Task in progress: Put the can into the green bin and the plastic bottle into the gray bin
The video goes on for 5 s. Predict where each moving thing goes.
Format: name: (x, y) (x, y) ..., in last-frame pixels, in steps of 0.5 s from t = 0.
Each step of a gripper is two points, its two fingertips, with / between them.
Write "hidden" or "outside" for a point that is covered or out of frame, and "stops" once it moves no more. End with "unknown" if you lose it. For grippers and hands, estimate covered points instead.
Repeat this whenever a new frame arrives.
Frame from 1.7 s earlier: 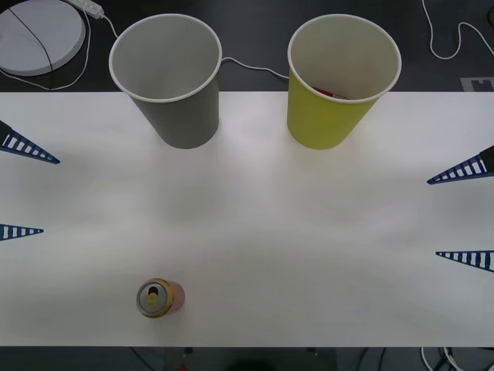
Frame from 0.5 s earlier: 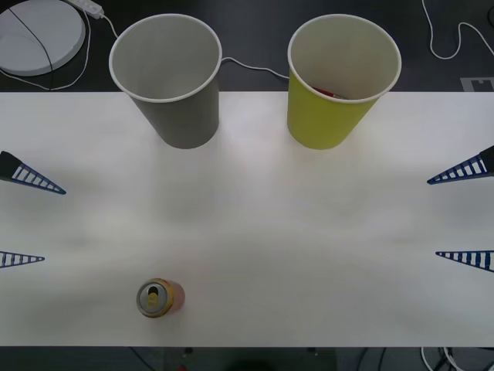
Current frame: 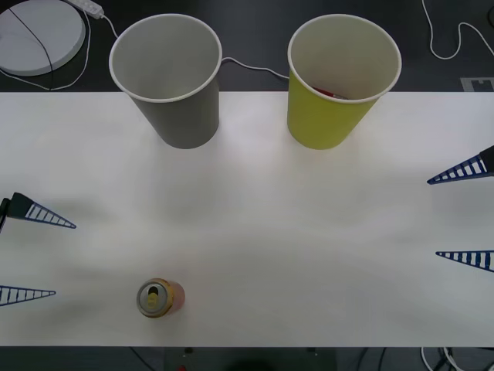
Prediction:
gold and red Coca-Cola can: (161, 298) (161, 298) (161, 298) (161, 298) (161, 298) (161, 298) (161, 298) (161, 295) (162, 291) (147, 272) (122, 244)
robot's left gripper: (54, 291)/(75, 231) (72, 306)/(89, 246) (89, 324)/(107, 264) (109, 328)/(122, 269) (129, 329)/(138, 271) (154, 328)/(159, 271) (174, 324)/(176, 268) (182, 319)/(183, 270) (183, 300)/(183, 287) (169, 289)/(169, 276) (135, 261)/(136, 249)

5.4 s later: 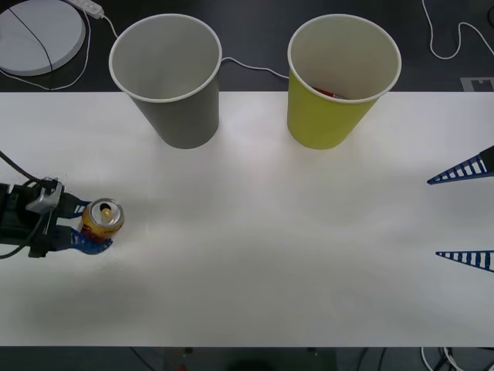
gold and red Coca-Cola can: (101, 221) (96, 205) (101, 178) (125, 137) (177, 81) (245, 34) (307, 10) (346, 7) (355, 30) (340, 73) (331, 99)
robot's left gripper: (115, 236)/(117, 225) (106, 218)/(108, 205) (120, 194)/(121, 181) (143, 155)/(142, 142) (194, 101)/(191, 90) (257, 52)/(251, 43) (323, 21)/(314, 12) (360, 19)/(350, 10) (371, 23)/(361, 14) (388, 37)/(349, 4) (368, 27)/outside

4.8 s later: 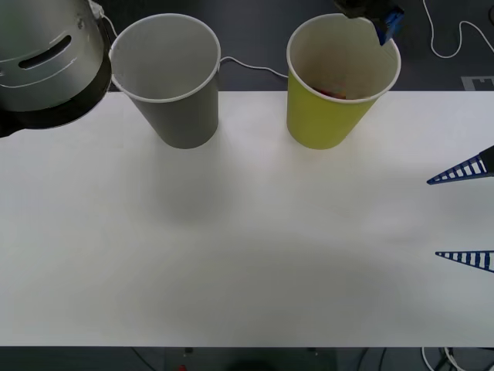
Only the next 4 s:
robot's left gripper: (381, 37)/(339, 1) (333, 21)/outside (246, 29)/outside (162, 74)/(158, 27) (112, 139)/(114, 82) (76, 196)/(87, 132) (62, 238)/(77, 172) (59, 256)/(76, 192) (74, 261)/(86, 198)

